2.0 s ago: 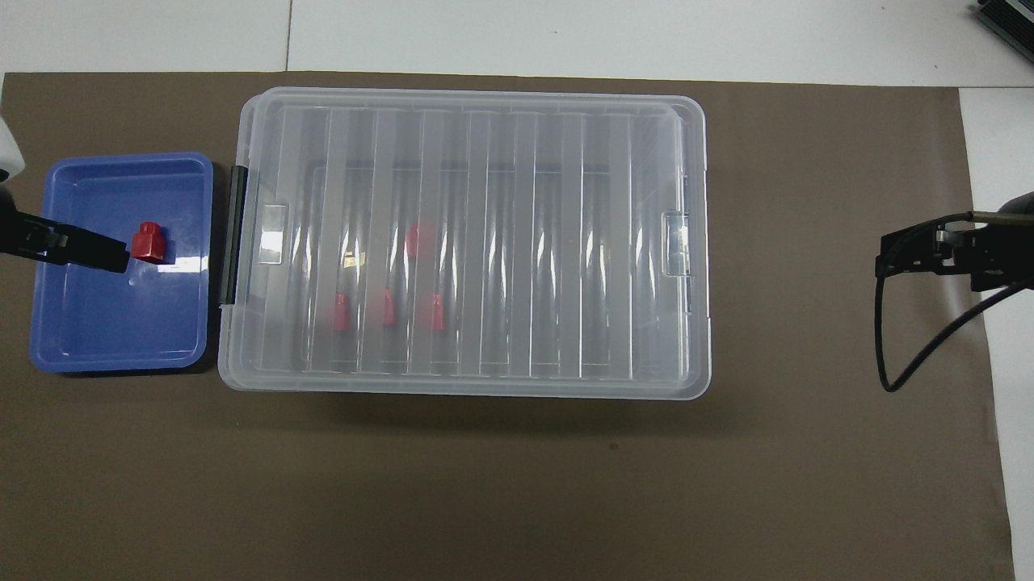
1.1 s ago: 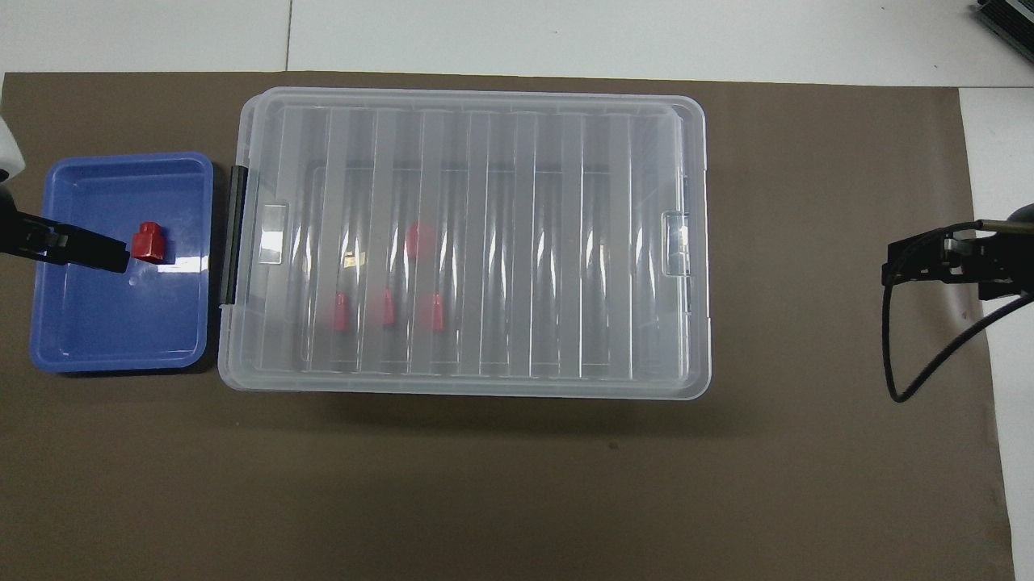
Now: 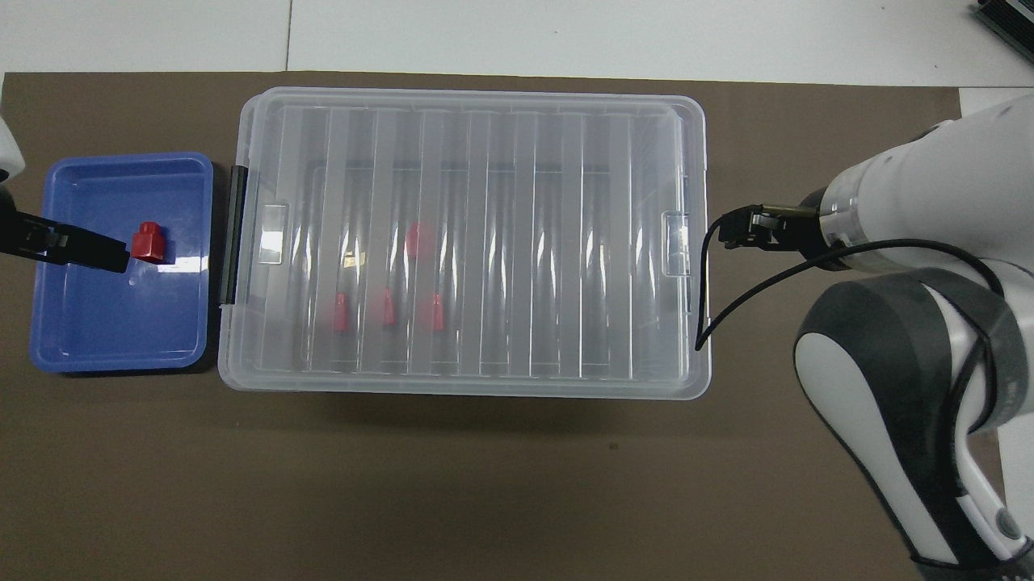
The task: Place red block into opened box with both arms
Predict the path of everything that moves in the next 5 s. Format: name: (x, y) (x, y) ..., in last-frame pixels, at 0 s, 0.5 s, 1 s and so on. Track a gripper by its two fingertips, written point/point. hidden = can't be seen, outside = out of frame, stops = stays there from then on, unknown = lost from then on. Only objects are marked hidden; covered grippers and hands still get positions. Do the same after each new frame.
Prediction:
clear plastic lid: (470, 242) (470, 242) (470, 242) (470, 242) (486, 242) (531, 242) (582, 243) (634, 246) (650, 247) stops
robot's left gripper: (116, 259)/(26, 243) (113, 259)/(22, 243) (97, 258)/(6, 244) (90, 258)/outside (86, 257)/outside (85, 252)/outside (66, 266)/outside (126, 277)/(55, 277) (137, 266)/(68, 264) (164, 252)/(101, 250) (161, 252)/(100, 248)
robot's right gripper: (810, 252)/(735, 239) (759, 243)/(693, 232) (746, 255)/(681, 246) (752, 254)/(686, 247) (771, 248)/(705, 245) (815, 236)/(750, 243) (864, 227)/(799, 244) (911, 224)/(850, 252) (926, 224)/(865, 253) (942, 229)/(876, 253) (958, 258)/(880, 260)

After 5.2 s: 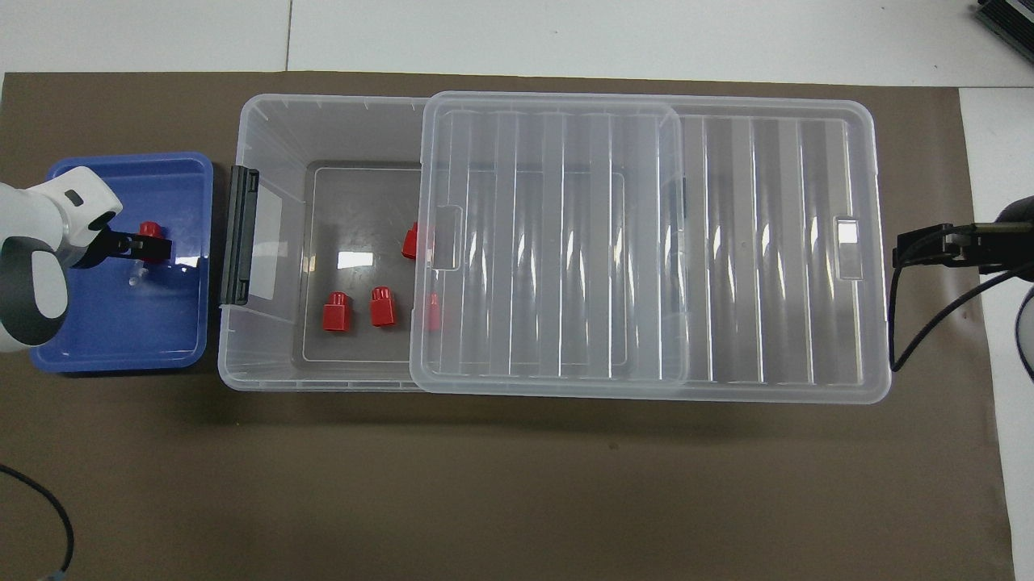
red block: (149, 244) (149, 244) (149, 244) (148, 244) (144, 241) (128, 236) (151, 232) (231, 232) (279, 228) (321, 227) (347, 226)
robot's left gripper: (161, 249)/(100, 246) (167, 244)/(107, 241) (164, 245)/(112, 242) (155, 245)/(129, 244) (154, 245)/(133, 244) (130, 237)/(107, 235) (165, 230)/(139, 232) (250, 225)/(224, 232) (300, 218)/(276, 226) (327, 221)/(304, 228) (360, 221)/(339, 227)
robot's right gripper: (981, 263)/(900, 257) (1017, 272)/(927, 260) (1005, 272)/(917, 262) (992, 271)/(903, 263) (994, 272)/(906, 263) (994, 272)/(906, 263) (994, 272)/(906, 263) (994, 272)/(906, 263) (994, 272)/(906, 263) (993, 280)/(905, 271) (993, 280)/(905, 271)

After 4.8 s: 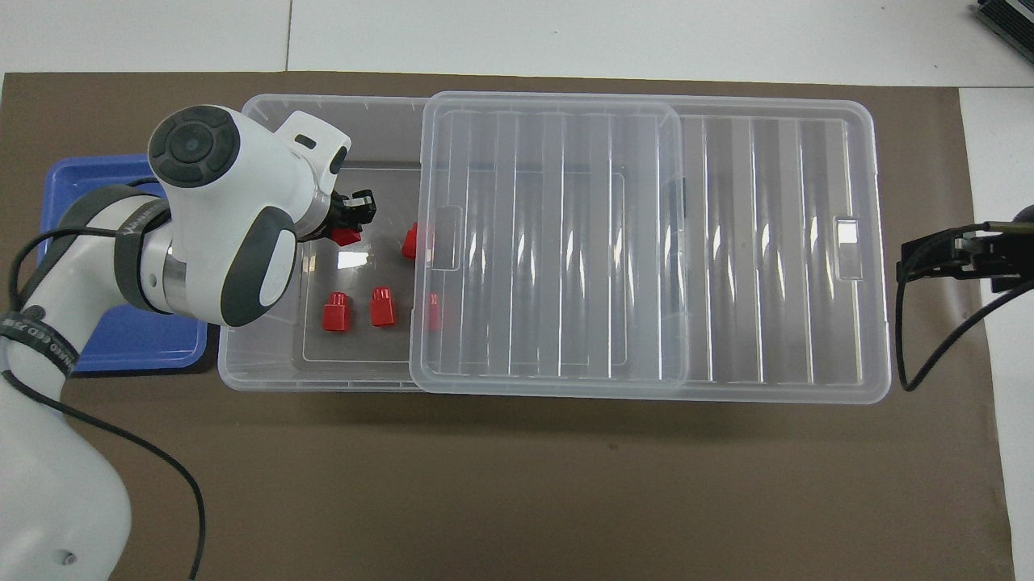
clear plastic lid: (649, 247) (649, 247) (649, 247) (649, 247) (649, 247) (649, 247) (649, 247) (649, 247) (648, 247) (624, 246) (578, 245)
robot's left gripper: (354, 222)/(332, 229) (357, 216)/(336, 222) (361, 220)/(342, 226) (363, 222)/(344, 228) (373, 220)/(330, 233) (373, 219)/(320, 235) (347, 215)/(284, 232) (299, 215)/(227, 234) (157, 223)/(79, 224) (111, 230)/(31, 224) (86, 238)/(7, 226)
robot's right gripper: (993, 281)/(904, 271) (993, 277)/(904, 268) (991, 275)/(902, 266) (990, 271)/(903, 263) (956, 257)/(918, 253) (952, 218)/(951, 218) (920, 207)/(920, 207) (904, 211)/(903, 211) (889, 212)/(888, 212) (861, 211)/(860, 211) (810, 214)/(810, 214)

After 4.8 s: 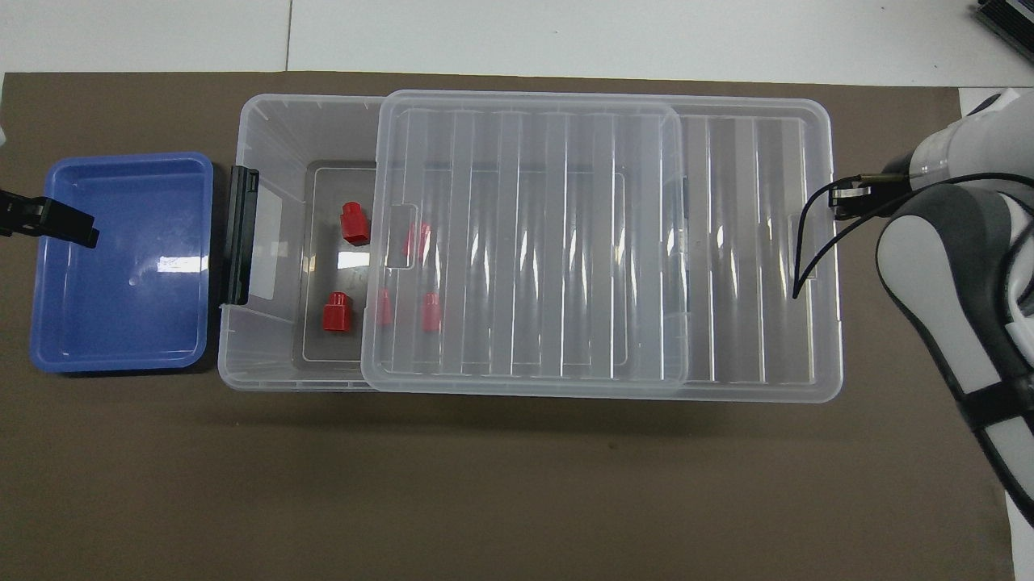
clear plastic lid: (603, 245) (553, 244) (506, 244) (472, 243) stops
robot's left gripper: (84, 237)/(5, 227) (93, 238)/(13, 226) (72, 243)/outside (106, 257)/(21, 234) (110, 266)/(22, 241) (121, 274)/(35, 247) (121, 274)/(35, 247) (121, 275)/(36, 249) (111, 275)/(25, 250) stops
robot's right gripper: (836, 211)/(836, 211) (790, 217)/(789, 217) (745, 223)/(744, 223) (713, 230)/(712, 230) (708, 232)/(707, 232) (729, 234)/(729, 234) (807, 235)/(807, 235) (861, 252)/(860, 252) (928, 262)/(869, 253) (962, 276)/(873, 262) (975, 284)/(886, 269)

